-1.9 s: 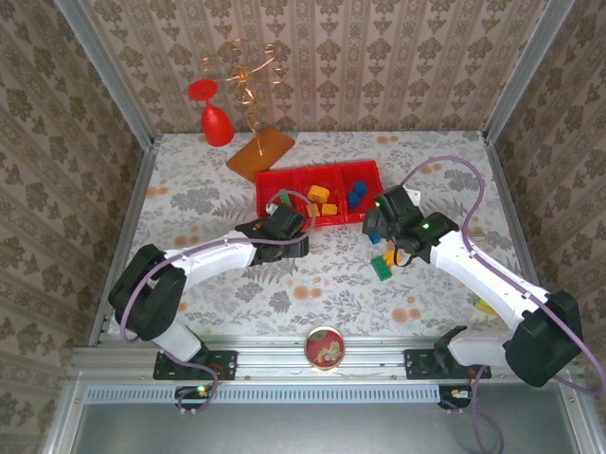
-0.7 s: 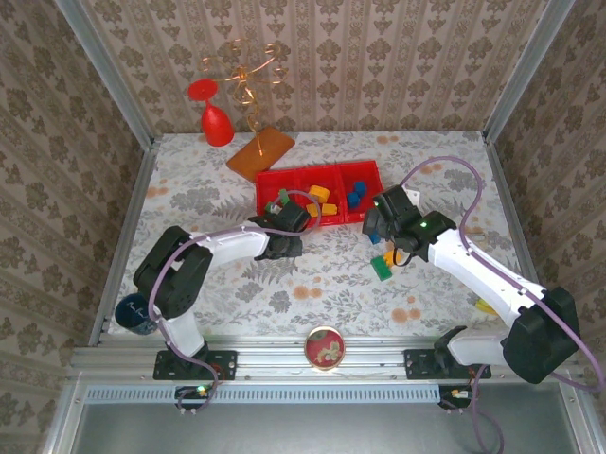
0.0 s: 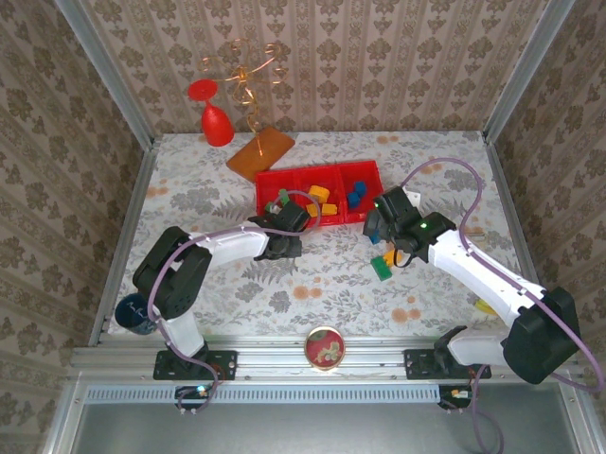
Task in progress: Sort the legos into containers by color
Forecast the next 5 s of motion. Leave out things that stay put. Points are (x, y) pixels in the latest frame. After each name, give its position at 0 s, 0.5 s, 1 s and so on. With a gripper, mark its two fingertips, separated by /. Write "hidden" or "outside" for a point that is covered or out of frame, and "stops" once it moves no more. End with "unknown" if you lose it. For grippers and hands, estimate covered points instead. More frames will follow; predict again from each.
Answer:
blue lego brick: hidden hidden hidden (339, 185) (352, 181) (364, 187) (366, 197) hidden hidden hidden hidden
left gripper: (295, 235)/(299, 250) (298, 235)/(302, 250) (307, 225)/(310, 240) (333, 189)/(333, 206) (353, 177)/(352, 194) (368, 171)/(363, 192) (356, 173)/(358, 195) (305, 188)/(318, 210) (266, 201)/(284, 223) (248, 209)/(269, 228) (241, 212)/(262, 229)
right gripper: (366, 229)/(403, 234) (366, 229)/(403, 234) (369, 230)/(406, 235) (378, 235)/(414, 242) (380, 239)/(416, 245) (379, 241)/(415, 247) (371, 241)/(407, 246) (358, 237)/(400, 242) (354, 236)/(395, 239) (358, 236)/(391, 239) (359, 230)/(386, 232)

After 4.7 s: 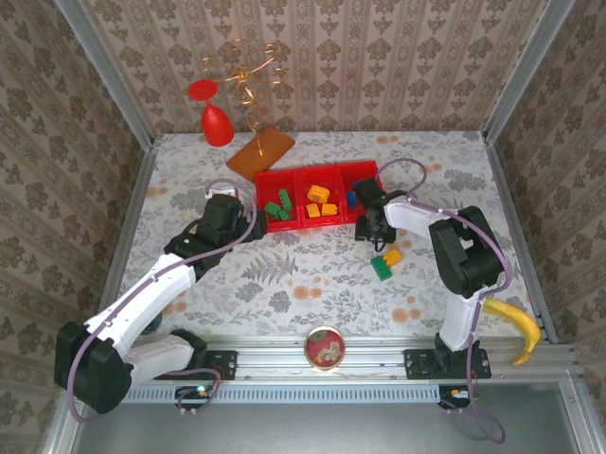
left gripper: (241, 212)/(262, 230) (241, 212)/(262, 229) (241, 211)/(262, 228) (241, 211)/(262, 228) (241, 211)/(262, 229) (260, 218)/(281, 238) (309, 234)/(326, 259) (358, 251)/(372, 281) (373, 253)/(386, 284) (378, 256)/(391, 284) (378, 258)/(390, 280)
right gripper: (359, 236)/(389, 239) (359, 226)/(384, 228) (359, 215)/(380, 216) (356, 204)/(374, 205) (351, 197)/(373, 199) (357, 201)/(387, 206) (374, 211)/(412, 221) (392, 220)/(437, 236) (395, 223)/(445, 241) stops

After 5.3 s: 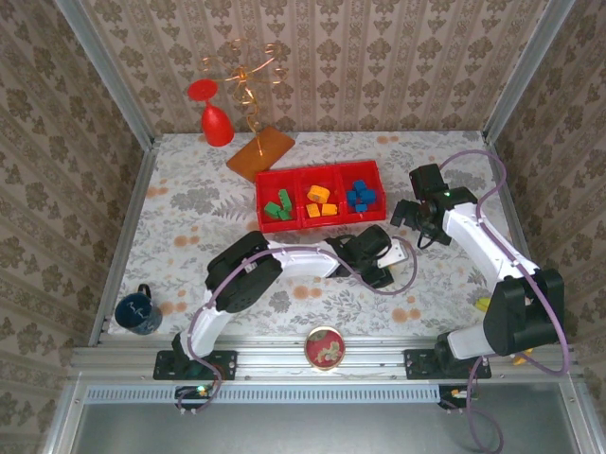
left gripper: (378, 259)/(389, 278) (364, 259)/(374, 278) (350, 256)/(360, 274) (329, 236)/(340, 252) (307, 214)/(319, 227) (290, 203)/(301, 213) (279, 196)/(291, 204) (278, 195)/(293, 204) (271, 192)/(291, 201) (258, 194)/(281, 202) (246, 201)/(270, 211)
right gripper: (394, 223)/(445, 242) (395, 226)/(445, 247) (393, 231)/(444, 253) (390, 236)/(440, 257) (386, 238)/(436, 259) (380, 242)/(431, 262) (376, 247)/(426, 267) (373, 252)/(422, 272) (373, 255)/(420, 274) (373, 256)/(419, 275) (373, 255)/(415, 274)

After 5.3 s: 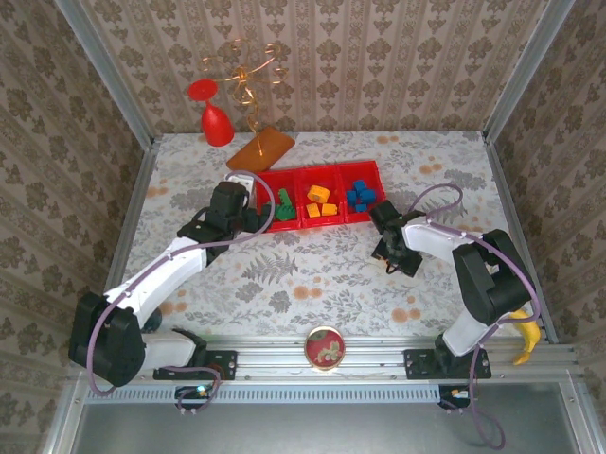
yellow lego brick: (392, 257) (392, 257) hidden hidden hidden hidden hidden (312, 203) stops
left gripper: (243, 202)/(268, 212) (242, 203)/(266, 213) (232, 206)/(258, 214) (215, 209)/(245, 215) (205, 211)/(238, 217) (193, 216)/(232, 218) (178, 224)/(225, 218) (164, 230)/(217, 218) (157, 230)/(207, 221) (164, 226)/(212, 222) (171, 223)/(217, 221)
right gripper: (375, 255)/(412, 273) (378, 255)/(405, 270) (372, 249)/(394, 260) (349, 230)/(369, 239) (323, 206)/(342, 211) (323, 198)/(344, 201) (340, 201)/(367, 205) (364, 208)/(402, 211) (410, 223)/(468, 229) (416, 222)/(470, 230) (416, 216)/(468, 223)

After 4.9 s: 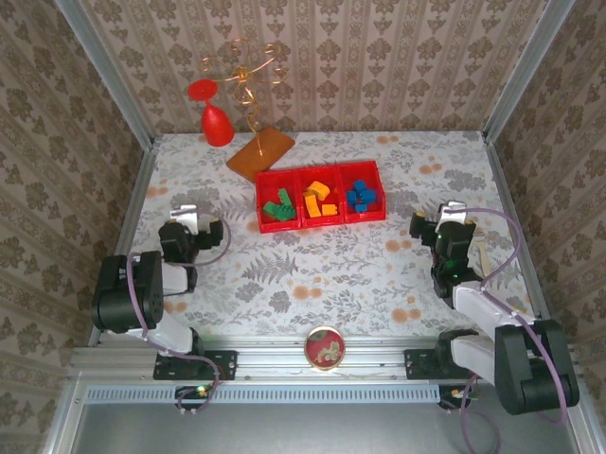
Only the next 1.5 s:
right gripper: (418, 216)/(470, 223) (410, 215)/(458, 219) (403, 212)/(449, 215) (403, 212)/(449, 215)

